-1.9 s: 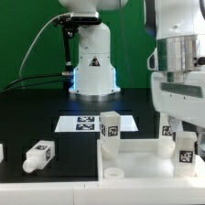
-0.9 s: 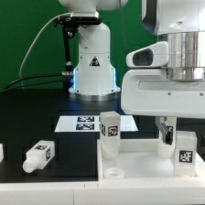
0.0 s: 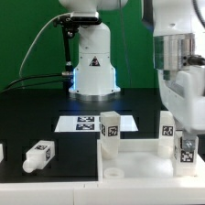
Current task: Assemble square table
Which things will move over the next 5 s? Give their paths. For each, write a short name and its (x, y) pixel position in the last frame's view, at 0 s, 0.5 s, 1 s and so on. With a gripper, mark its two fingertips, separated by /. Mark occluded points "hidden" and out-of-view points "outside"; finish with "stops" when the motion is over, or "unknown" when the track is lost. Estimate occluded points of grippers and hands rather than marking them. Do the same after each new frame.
white tagged table leg: (186, 154) (182, 154) stops
gripper: (182, 141)/(188, 147) (184, 142)/(182, 148) (184, 131)/(182, 142) (182, 126)/(180, 137) (168, 123)/(171, 132) (144, 121)/(158, 127) (86, 121)/(113, 127) (75, 125)/(110, 128) (47, 136)/(77, 141) (32, 139)/(63, 144) (22, 153)/(54, 157)

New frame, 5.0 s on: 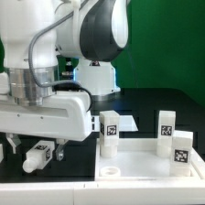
white tagged table leg: (39, 156) (38, 154) (36, 151) (35, 147) (36, 143) (38, 145) (38, 146) (32, 143) (29, 140) (26, 139) (26, 138)
gripper: (22, 153)/(54, 157) (22, 156)/(48, 161) (25, 156)/(38, 159) (25, 149)/(31, 153) (30, 141)/(26, 145) (33, 140)/(24, 144) (40, 141)/(27, 144) (36, 136)/(23, 138) (35, 135)/(22, 137) (34, 131)/(22, 133) (39, 126)/(12, 130)

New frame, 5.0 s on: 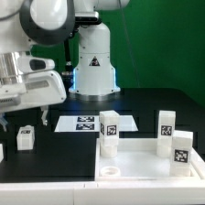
gripper: (39, 126)/(12, 130) (40, 118)/(13, 126) (34, 118)/(16, 125) (24, 120)/(27, 124) (18, 122)/(39, 123) (15, 124)/(44, 122) (11, 129)/(44, 125) (16, 127)/(48, 124) (14, 127)/(46, 124) (10, 126)/(41, 128) (7, 129)/(38, 127)

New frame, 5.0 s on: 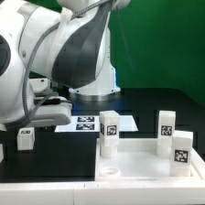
white tagged table leg: (26, 138) (26, 138) (26, 136) (28, 125) (37, 114) (52, 102) (53, 106) (61, 109) (80, 109) (100, 119) (111, 131)
gripper: (7, 129)/(38, 127) (10, 133)/(41, 131) (14, 135)/(41, 134) (22, 130)/(35, 129) (14, 111)/(29, 111) (38, 102)/(53, 101) (39, 99)/(56, 98) (63, 101)/(81, 101) (67, 94)/(85, 96) (100, 115)/(118, 116) (101, 118)/(119, 119)

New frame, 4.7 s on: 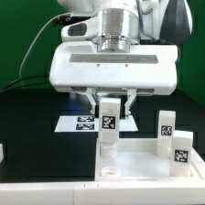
white tagged table leg: (109, 125) (112, 134) (114, 143) (115, 149) (114, 152) (114, 152) (114, 152) (113, 152) (111, 152) (113, 152) (115, 152)
gripper: (101, 116)/(119, 117) (98, 122)/(116, 123) (102, 135)/(120, 136) (105, 139)/(123, 140) (105, 144)/(123, 145) (96, 145)/(133, 147) (93, 138)/(135, 137) (94, 143)/(136, 141) (98, 146)/(125, 146) (106, 145)/(120, 148) (116, 145)/(120, 151)

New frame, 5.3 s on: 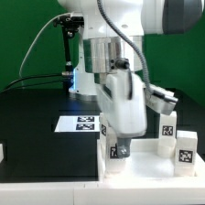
white tagged table leg: (116, 152) (116, 152) (116, 152) (112, 152) (115, 153) (114, 153) (114, 153) (114, 153) (113, 153) (114, 153) (111, 153)
gripper: (116, 143)/(121, 153) (98, 144)/(129, 151) (90, 144)/(131, 145) (102, 145)/(120, 146) (113, 144)/(122, 149) (115, 145)/(118, 150) (97, 135)/(128, 141) (95, 139)/(137, 139) (105, 139)/(124, 140) (111, 138)/(119, 142) (113, 138)/(112, 143)

